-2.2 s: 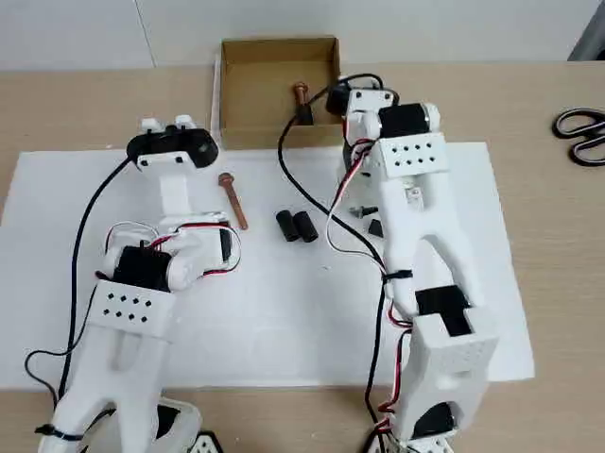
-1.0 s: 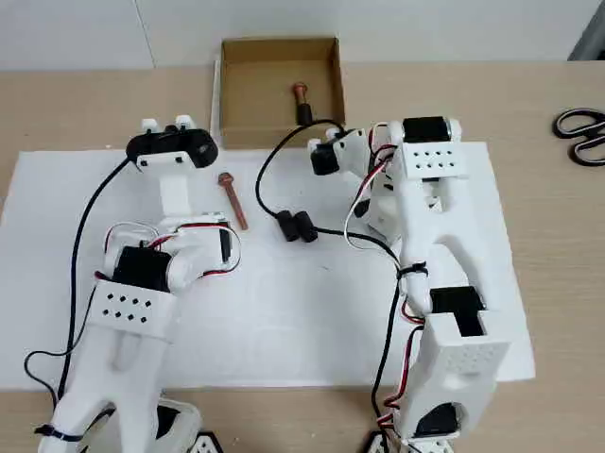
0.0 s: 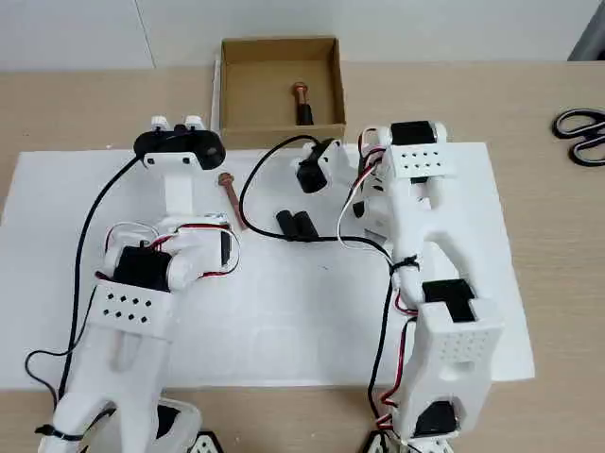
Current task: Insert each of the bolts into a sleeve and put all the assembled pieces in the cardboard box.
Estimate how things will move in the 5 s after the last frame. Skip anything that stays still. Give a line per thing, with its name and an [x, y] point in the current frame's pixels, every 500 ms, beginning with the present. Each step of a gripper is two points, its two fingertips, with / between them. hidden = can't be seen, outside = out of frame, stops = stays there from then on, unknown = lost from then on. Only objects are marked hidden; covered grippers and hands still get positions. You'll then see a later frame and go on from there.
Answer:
left gripper: [193, 236]/[209, 238] [193, 236]/[209, 238] [193, 236]/[209, 238] [193, 236]/[209, 238] [193, 236]/[209, 238] [193, 236]/[209, 238] [192, 231]/[212, 232] [181, 211]/[203, 209] [164, 190]/[187, 186] [180, 181]/[202, 176] [216, 188]/[237, 181]
right gripper: [385, 215]/[372, 237] [386, 217]/[375, 237] [388, 218]/[378, 236] [387, 219]/[378, 236] [375, 219]/[365, 235] [369, 204]/[358, 219] [374, 193]/[360, 203] [382, 207]/[365, 211] [387, 217]/[370, 219] [391, 222]/[374, 224] [396, 219]/[379, 221]

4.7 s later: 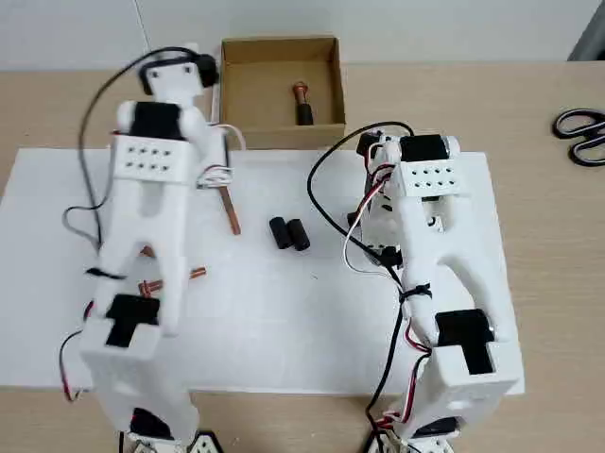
copper bolt: [227, 204] [227, 204] [227, 204] [227, 204] [226, 204] [226, 203] [233, 195] [240, 164] [226, 134] [198, 160] [220, 199]
black sleeve: hidden hidden hidden hidden hidden hidden hidden hidden hidden [371, 277] [347, 285]
left gripper: [194, 180]/[216, 175] [220, 189]/[242, 183] [225, 191]/[248, 185] [219, 191]/[241, 184] [213, 193]/[233, 186] [217, 195]/[230, 190] [227, 187]/[236, 185] [234, 156]/[244, 154] [219, 124]/[232, 123] [191, 159]/[207, 159] [210, 194]/[228, 193]
right gripper: [393, 225]/[376, 227] [397, 226]/[380, 228] [401, 236]/[384, 237] [408, 235]/[391, 237] [413, 235]/[396, 237] [414, 235]/[397, 237] [414, 235]/[397, 237] [416, 237]/[398, 237] [412, 245]/[394, 246] [380, 273]/[359, 286] [356, 281]/[335, 293]

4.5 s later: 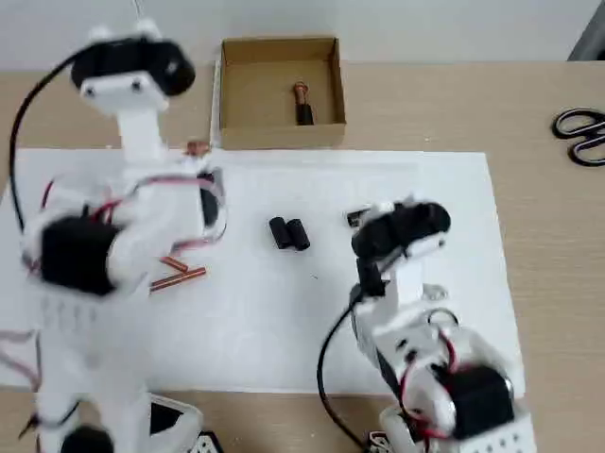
copper bolt: [198, 160] [220, 199] [242, 237] [257, 257] [266, 261] [267, 260] [266, 254] [265, 258] [268, 260] [264, 254] [266, 259]
black sleeve: [371, 277] [347, 285] [323, 292] [304, 302] [290, 310] [290, 309] [288, 304] [291, 302] [291, 305] [286, 305] [291, 302]
left gripper: [191, 159]/[207, 159] [210, 194]/[228, 193] [230, 229]/[250, 228] [243, 246]/[265, 245] [252, 250]/[273, 249] [253, 248]/[274, 246] [252, 240]/[273, 238] [250, 246]/[272, 244] [255, 247]/[277, 245] [249, 240]/[271, 239] [252, 246]/[274, 244]
right gripper: [380, 273]/[359, 286] [356, 281]/[335, 293] [333, 289]/[311, 301] [314, 296]/[290, 309] [301, 300]/[274, 315] [300, 300]/[274, 315] [300, 297]/[275, 314] [302, 294]/[278, 310] [302, 296]/[276, 312] [299, 297]/[273, 314] [302, 294]/[277, 311]

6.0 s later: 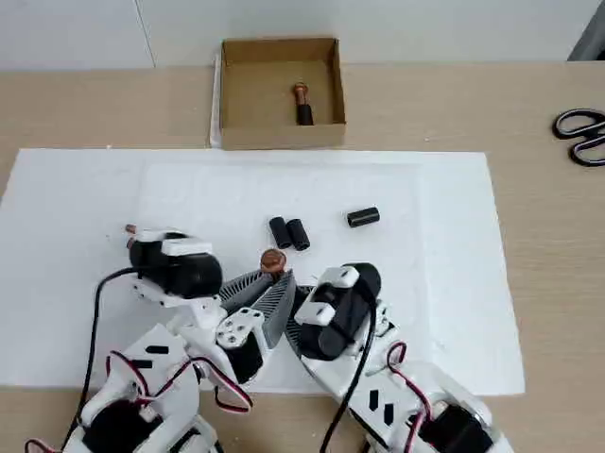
copper bolt: [285, 286] [286, 287] [288, 293] [288, 297] [292, 293] [315, 274] [357, 251] [379, 237] [376, 201] hidden hidden
black sleeve: [295, 303] [295, 303] [290, 296] [290, 299] [293, 295] [315, 275] [357, 252] [379, 238] [377, 203] hidden hidden
left gripper: [270, 271]/[291, 270] [273, 272]/[294, 271] [272, 270]/[311, 274] [278, 260]/[306, 270] [259, 241]/[288, 249] [234, 216]/[265, 218] [231, 175]/[259, 170] [236, 138]/[262, 135] [232, 141]/[258, 136] [232, 144]/[258, 139] [232, 148]/[257, 142]
right gripper: [305, 290]/[283, 310] [305, 290]/[283, 310] [302, 290]/[280, 310] [302, 292]/[279, 312] [306, 285]/[282, 307] [327, 269]/[304, 283] [368, 249]/[345, 258] [390, 238]/[366, 244] [383, 197]/[360, 206] [365, 163]/[344, 171] [346, 129]/[328, 136]

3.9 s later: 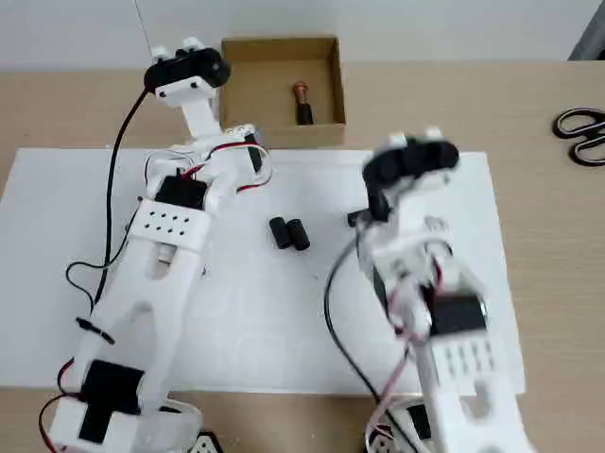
copper bolt: [376, 201] hidden hidden hidden hidden hidden hidden [318, 103] stops
black sleeve: [377, 203] hidden hidden hidden hidden hidden hidden [317, 102] stops
left gripper: [233, 141]/[258, 136] [232, 144]/[258, 139] [232, 147]/[257, 142] [232, 150]/[257, 144] [232, 147]/[257, 141] [232, 146]/[257, 141] [232, 146]/[257, 141] [218, 124]/[246, 117] [176, 179]/[201, 174] [162, 216]/[186, 213] [155, 247]/[179, 247]
right gripper: [387, 204]/[363, 213] [368, 170]/[347, 178] [350, 136]/[331, 143] [332, 102]/[315, 109] [328, 100]/[311, 106] [325, 100]/[306, 109] [325, 92]/[301, 103] [337, 93]/[311, 103] [352, 114]/[325, 120] [375, 172]/[348, 178] [400, 240]/[372, 247]

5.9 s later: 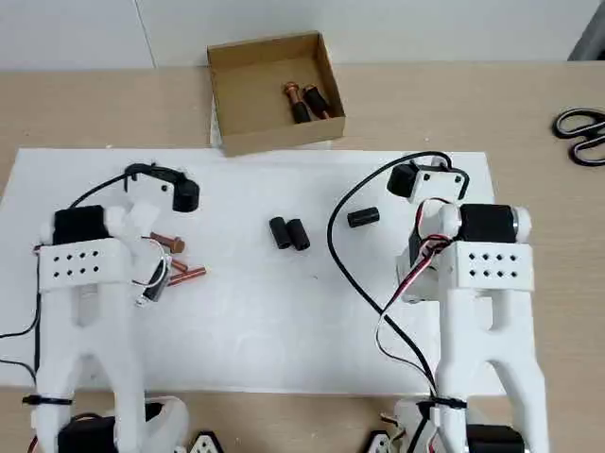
left gripper: [126, 286]/[147, 299] [130, 273]/[154, 270] [128, 270]/[151, 275] [126, 268]/[148, 279] [124, 263]/[147, 273] [122, 258]/[146, 267] [122, 257]/[146, 266] [122, 257]/[146, 266] [122, 257]/[146, 266] [123, 256]/[147, 262] [126, 256]/[150, 255]
right gripper: [427, 266]/[401, 262] [426, 261]/[399, 260] [407, 244]/[391, 259] [389, 227]/[384, 258] [378, 217]/[375, 246] [368, 207]/[367, 234] [362, 205]/[361, 230] [357, 206]/[356, 227] [353, 207]/[352, 224] [365, 191]/[356, 205] [408, 192]/[392, 193]

